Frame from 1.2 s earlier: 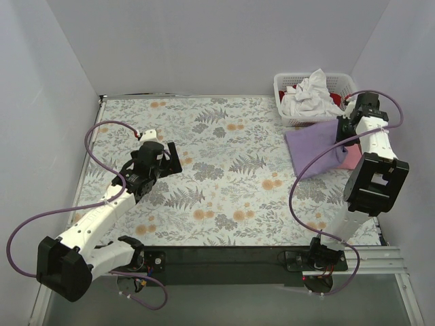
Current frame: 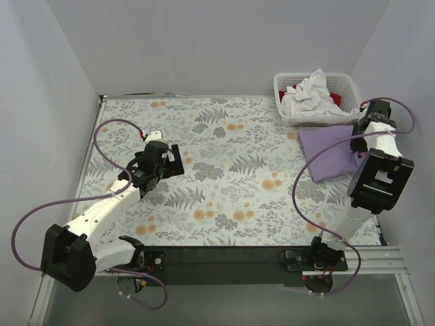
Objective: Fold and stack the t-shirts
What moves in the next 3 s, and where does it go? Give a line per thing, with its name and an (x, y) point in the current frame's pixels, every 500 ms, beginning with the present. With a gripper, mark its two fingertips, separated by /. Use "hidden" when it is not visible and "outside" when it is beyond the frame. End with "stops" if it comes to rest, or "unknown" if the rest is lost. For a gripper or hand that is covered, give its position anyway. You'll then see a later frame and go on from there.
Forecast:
robot's left gripper: (156, 170)/(180, 165) (156, 172)/(181, 167) (157, 172)/(181, 167) (155, 170)/(179, 165) (140, 163)/(164, 153) (125, 176)/(148, 164) (127, 174)/(150, 163)
robot's right gripper: (357, 151)/(357, 151) (357, 156)/(361, 156) (360, 146)/(374, 150) (329, 138)/(344, 144) (310, 145)/(335, 148) (307, 165)/(332, 168) (307, 169)/(332, 171)

